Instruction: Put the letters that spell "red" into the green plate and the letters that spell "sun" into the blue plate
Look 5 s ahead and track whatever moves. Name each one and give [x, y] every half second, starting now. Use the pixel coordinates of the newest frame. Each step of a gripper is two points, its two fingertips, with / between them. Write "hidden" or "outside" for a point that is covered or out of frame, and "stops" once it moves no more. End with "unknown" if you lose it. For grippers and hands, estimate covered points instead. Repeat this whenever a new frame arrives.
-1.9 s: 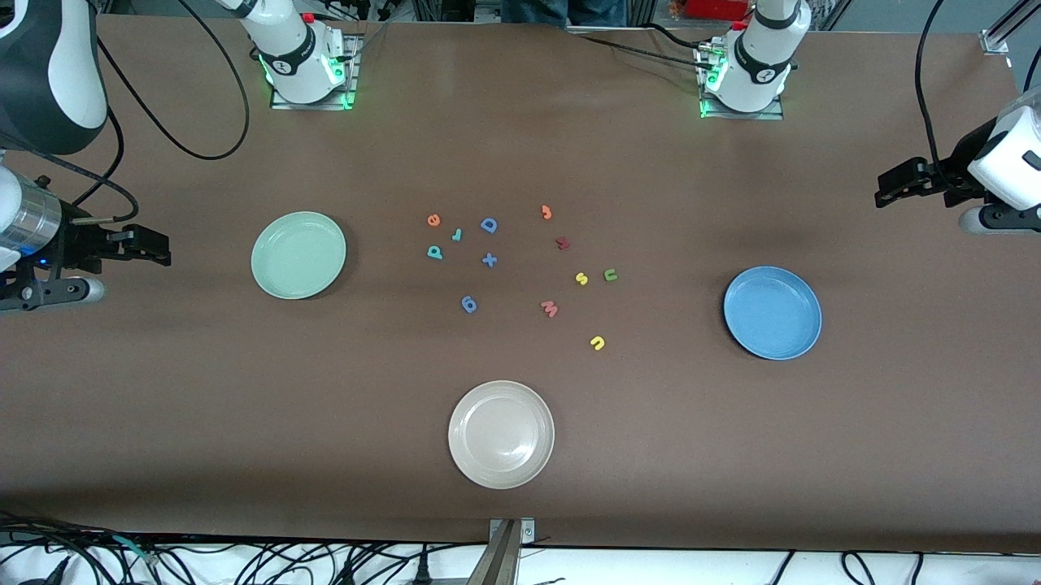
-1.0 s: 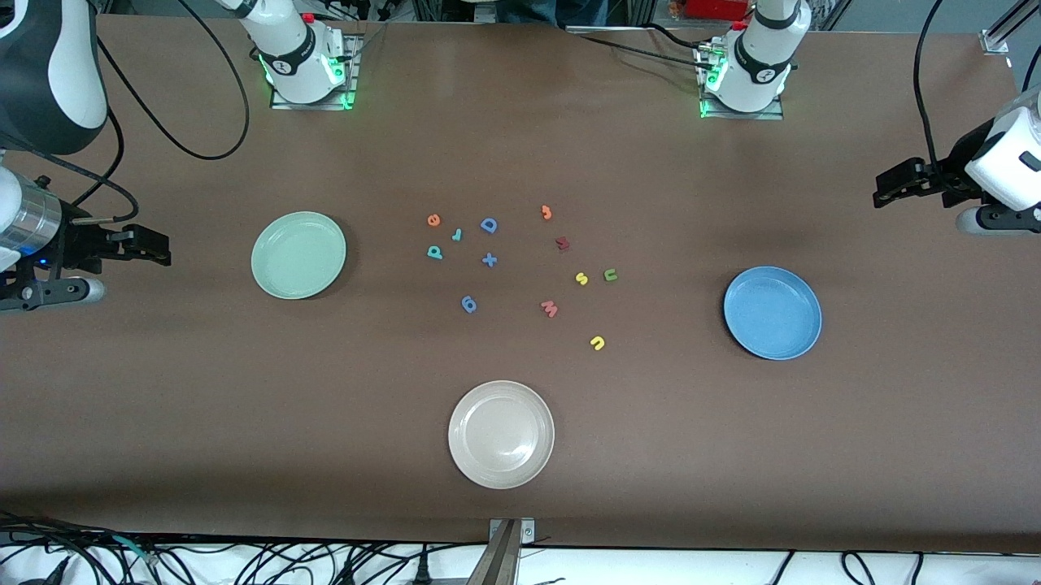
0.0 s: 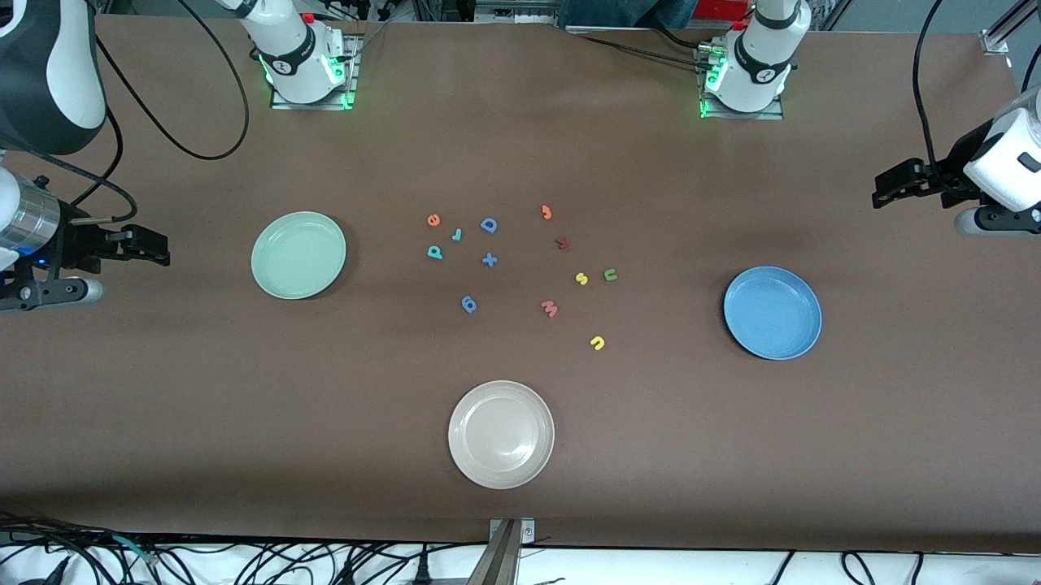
robot's left gripper: [875, 202]/[940, 201] [875, 202]/[939, 201] [875, 202]/[939, 201] [873, 202]/[937, 202] [827, 218]/[889, 218] [719, 256]/[774, 250] [634, 285]/[680, 271] [600, 299]/[642, 284] [591, 293]/[630, 280] [591, 284]/[630, 272] [591, 279]/[629, 269]
robot's right gripper: [104, 269]/[167, 261] [111, 269]/[173, 261] [193, 263]/[251, 266] [294, 256]/[344, 272] [365, 241]/[406, 263] [396, 220]/[431, 242] [406, 210]/[438, 233] [417, 208]/[446, 230] [425, 214]/[442, 227] stops

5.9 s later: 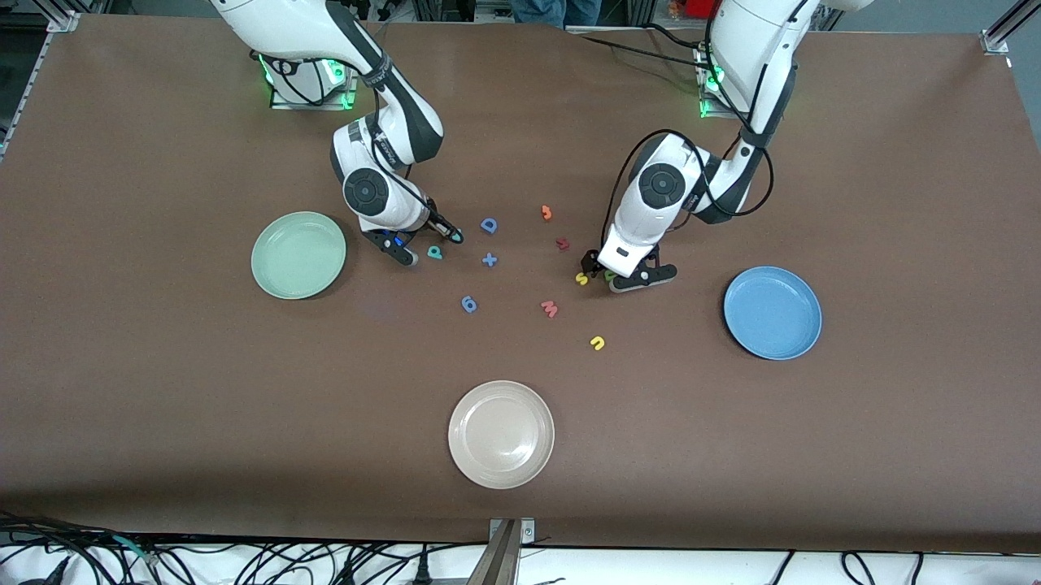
robot's left gripper: [593, 273]/[631, 265] [587, 267]/[626, 260] [592, 268]/[629, 262] [598, 270]/[626, 266] [604, 271]/[616, 269] [604, 272]/[615, 270] [627, 294]/[639, 290] [699, 306]/[711, 302] [741, 312]/[753, 308] [745, 317]/[778, 307] [672, 327]/[713, 310]
robot's right gripper: [430, 214]/[448, 227] [428, 215]/[446, 227] [429, 216]/[445, 226] [432, 218]/[442, 224] [410, 213]/[420, 219] [327, 227]/[339, 233] [287, 231]/[299, 236] [279, 229]/[291, 234] [280, 226]/[293, 231] [271, 228]/[305, 239] [303, 235]/[336, 250]

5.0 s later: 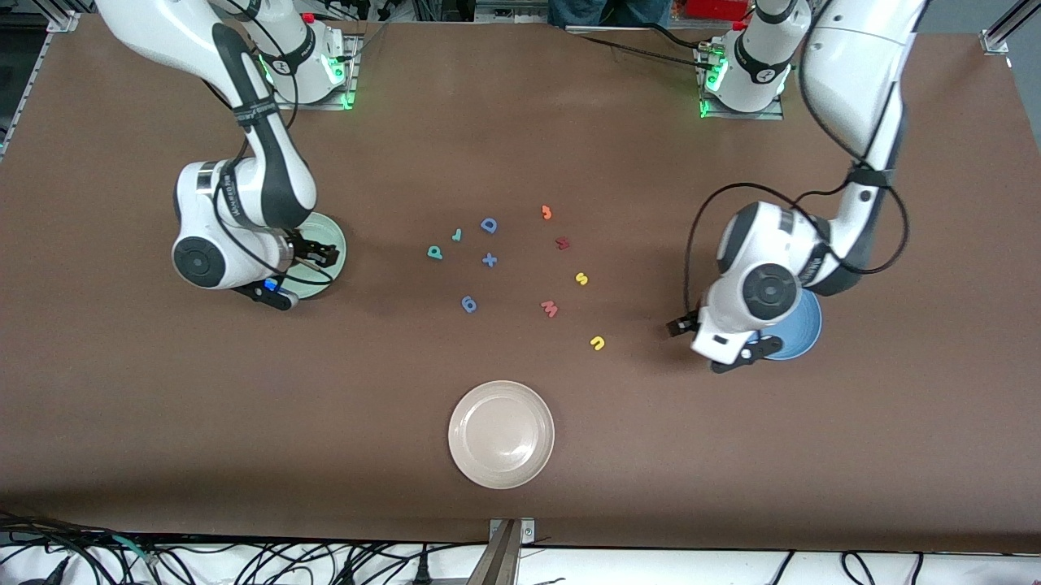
robot's left gripper: [679, 326]/[720, 310] [615, 346]/[648, 321] [582, 349]/[614, 323] [581, 355]/[613, 329] [581, 358]/[613, 333] [580, 359]/[612, 334] [581, 359]/[613, 335] [582, 359]/[610, 336] [587, 355]/[602, 343] stops
robot's right gripper: [299, 235]/[333, 249] [355, 234]/[382, 262] [415, 237]/[427, 276] [434, 236]/[434, 277] [433, 236]/[433, 275] [433, 236]/[433, 276] [440, 238]/[441, 269] [435, 239]/[438, 268] [436, 243]/[438, 266] stops

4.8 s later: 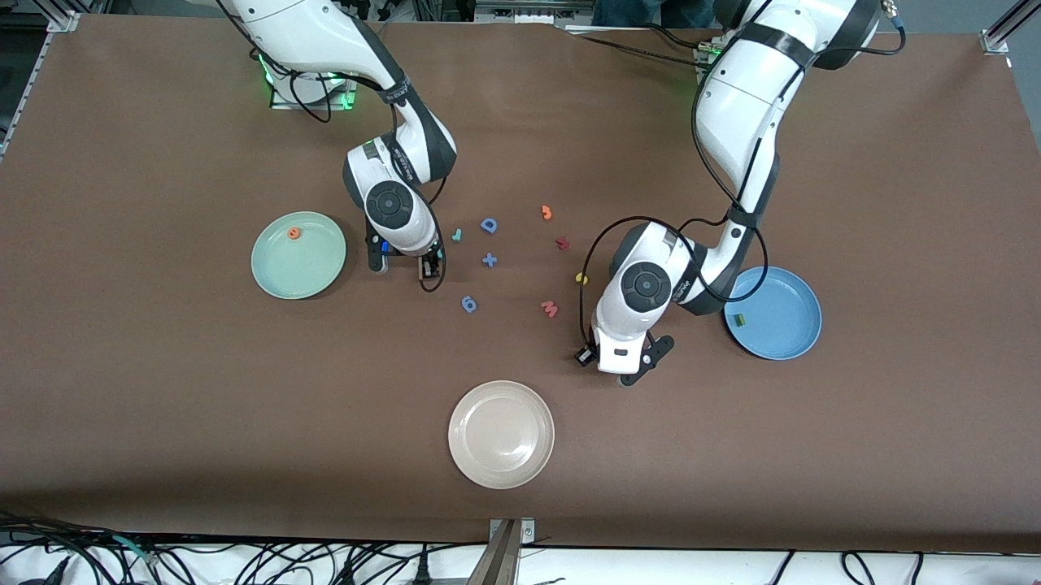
teal letter d: hidden hidden [385, 252] [320, 245] [306, 238] [311, 235] stops
robot's left gripper: [590, 355]/[598, 347] [619, 376]/[627, 368] [694, 382]/[704, 374] [764, 354]/[776, 347] [763, 341]/[802, 325] [698, 339]/[741, 321] [598, 320]/[639, 304] [571, 302]/[610, 286] [566, 292]/[605, 276] stops
robot's right gripper: [436, 247]/[437, 261] [433, 248]/[435, 262] [379, 243]/[382, 258] [311, 241]/[318, 255] [303, 232]/[311, 244] [308, 231]/[316, 243] [303, 226]/[324, 255] [330, 229]/[360, 262] [402, 219]/[431, 251] [445, 218]/[473, 244] [442, 215]/[466, 238]

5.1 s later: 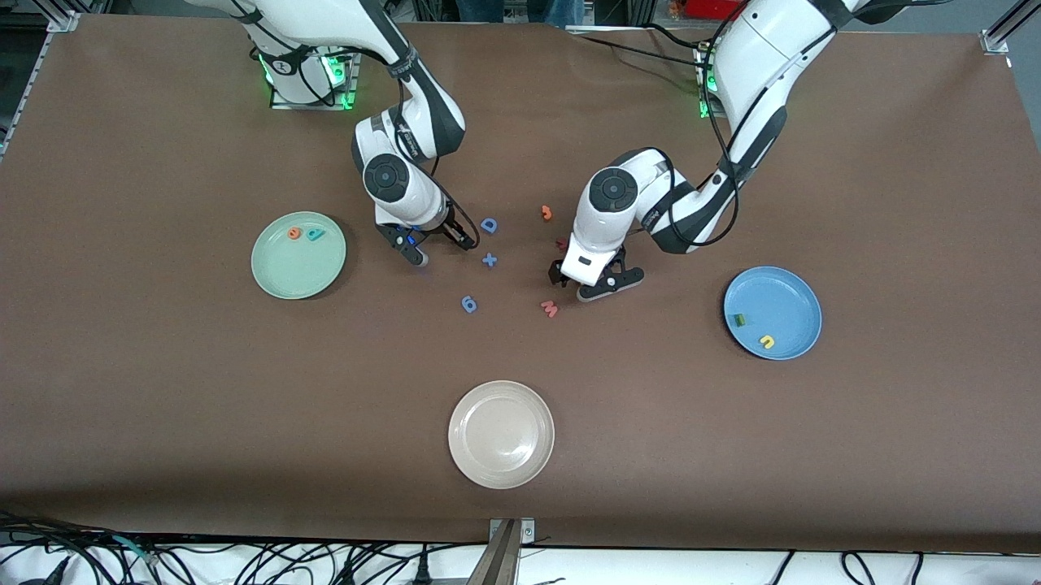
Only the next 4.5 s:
robot's left gripper: [564, 282]/[602, 269] [565, 282]/[602, 269] [574, 282]/[593, 274] [579, 281]/[588, 278] [629, 311]/[638, 306] [730, 330]/[740, 325] [760, 327]/[778, 321] [776, 336]/[822, 324] [832, 325]/[884, 324] [853, 276]/[905, 277]
robot's right gripper: [443, 217]/[467, 240] [450, 222]/[468, 239] [457, 229]/[463, 234] [458, 231]/[461, 234] [411, 227]/[415, 231] [317, 243]/[321, 247] [294, 257]/[298, 260] [292, 258]/[300, 264] [280, 255]/[307, 273] [239, 250]/[281, 267]

